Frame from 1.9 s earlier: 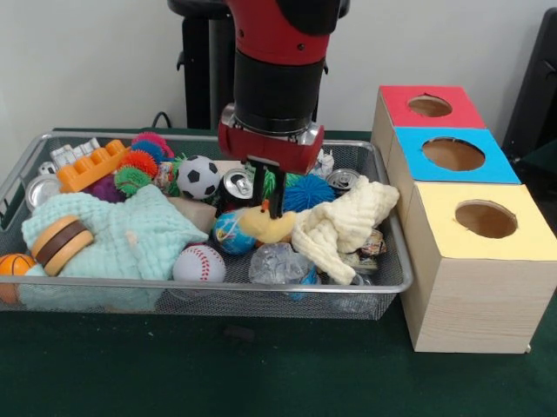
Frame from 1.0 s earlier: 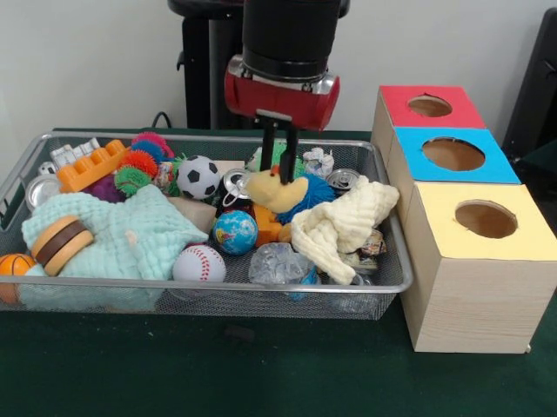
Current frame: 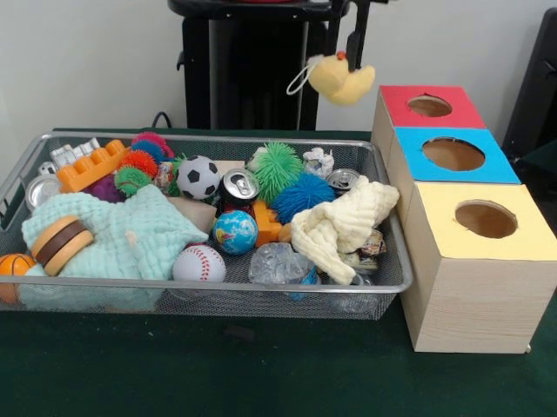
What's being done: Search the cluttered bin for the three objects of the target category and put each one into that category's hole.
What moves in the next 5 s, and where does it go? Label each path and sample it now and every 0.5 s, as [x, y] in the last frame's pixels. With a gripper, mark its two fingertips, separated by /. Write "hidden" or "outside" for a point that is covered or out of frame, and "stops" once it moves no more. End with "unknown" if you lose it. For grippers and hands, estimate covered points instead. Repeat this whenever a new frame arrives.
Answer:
yellow plush duck: [340, 80] [346, 25] [363, 8] [375, 12] [367, 23] [357, 28] [355, 32] [366, 34] [371, 35] [385, 35] [409, 38]
gripper: [332, 74]/[331, 74] [339, 15]/[339, 15] outside outside [364, 6]/[364, 6] [353, 13]/[353, 13] [347, 18]/[347, 18] [361, 22]/[360, 22] [366, 22]/[366, 22] [373, 22]/[373, 22] [401, 26]/[401, 26]

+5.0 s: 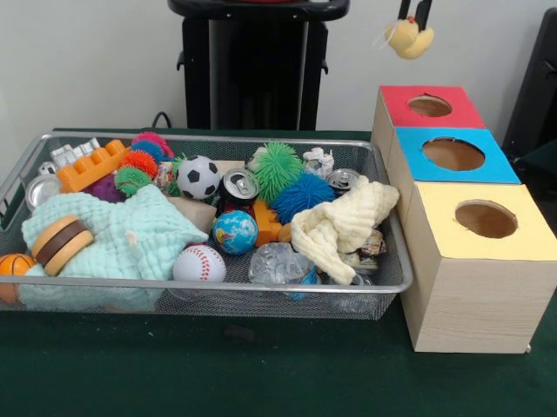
yellow plush duck: [409, 38] [406, 51] [400, 69] [409, 84] [434, 87] [444, 88] [433, 91] [420, 92] [408, 89] [408, 81] [420, 77]
gripper: [406, 26]/[406, 26] [406, 37]/[406, 37] [396, 58]/[395, 58] [406, 72]/[406, 72] [431, 75]/[431, 75] [439, 75]/[439, 75] [434, 76]/[434, 76] [416, 80]/[416, 80] [403, 77]/[403, 77] [404, 69]/[404, 69] [416, 65]/[416, 65]

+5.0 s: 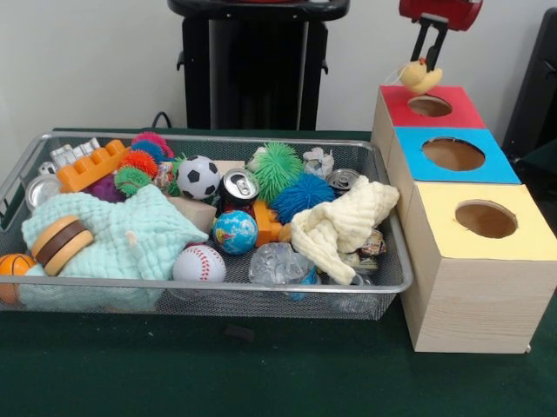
yellow plush duck: [420, 77] [419, 81] [422, 91] [435, 91] [437, 91] [431, 103] stops
gripper: [415, 66]/[415, 66] [415, 69]/[415, 69] [417, 81]/[416, 81] [434, 81]/[434, 81] [445, 82]/[439, 81] [454, 89]/[427, 83] [448, 92]/[421, 85] [452, 78]/[425, 72] [459, 53]/[430, 47] [452, 57]/[423, 51] [434, 72]/[403, 65]

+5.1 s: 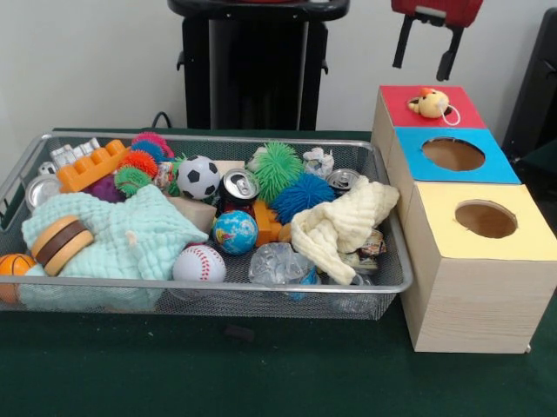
blue globe ball: [235, 232] [235, 232] [235, 232] [235, 232] [235, 232] [235, 233] [236, 235] [235, 236] [234, 240] stops
gripper: [431, 74]/[399, 66] [417, 78]/[385, 70] [337, 101]/[306, 91] [290, 116]/[259, 105] [281, 134]/[250, 124] [256, 157]/[228, 149] [239, 164]/[213, 156] [253, 180]/[227, 174] [266, 186]/[240, 181] [287, 181]/[261, 178] [291, 180]/[265, 177]

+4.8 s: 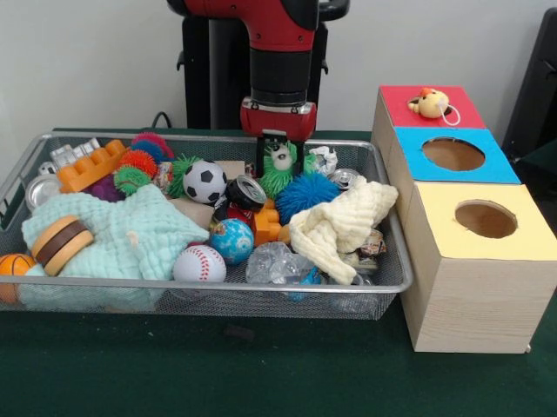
cream cloth: [340, 226] [340, 226] [340, 226] [340, 226] [340, 226] [340, 226] [341, 227] [340, 230] [335, 233] [330, 232] [330, 231]
gripper: [289, 180]/[263, 177] [295, 180]/[269, 176] [302, 183]/[275, 179] [303, 180]/[277, 175] [300, 182]/[272, 178] [302, 186]/[273, 182] [316, 196]/[286, 191] [333, 220]/[302, 216] [324, 239]/[293, 234] [308, 246]/[294, 243] [300, 245]/[300, 245]

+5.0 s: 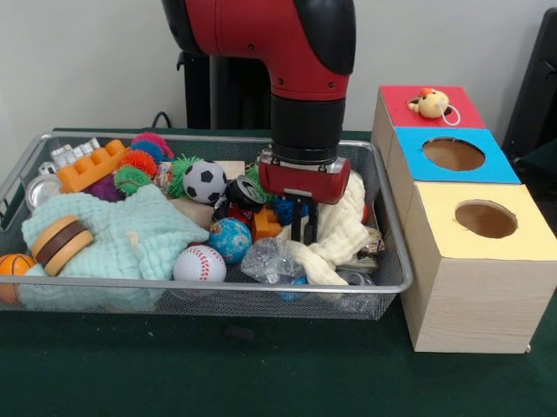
gripper: [299, 245]/[299, 245] [255, 219]/[255, 219] [146, 187]/[130, 182] [146, 190]/[114, 181] [198, 198]/[163, 190] [233, 198]/[199, 192] [271, 210]/[236, 205] [326, 211]/[292, 208] [334, 206]/[301, 203] [343, 204]/[310, 201] [373, 203]/[340, 200]

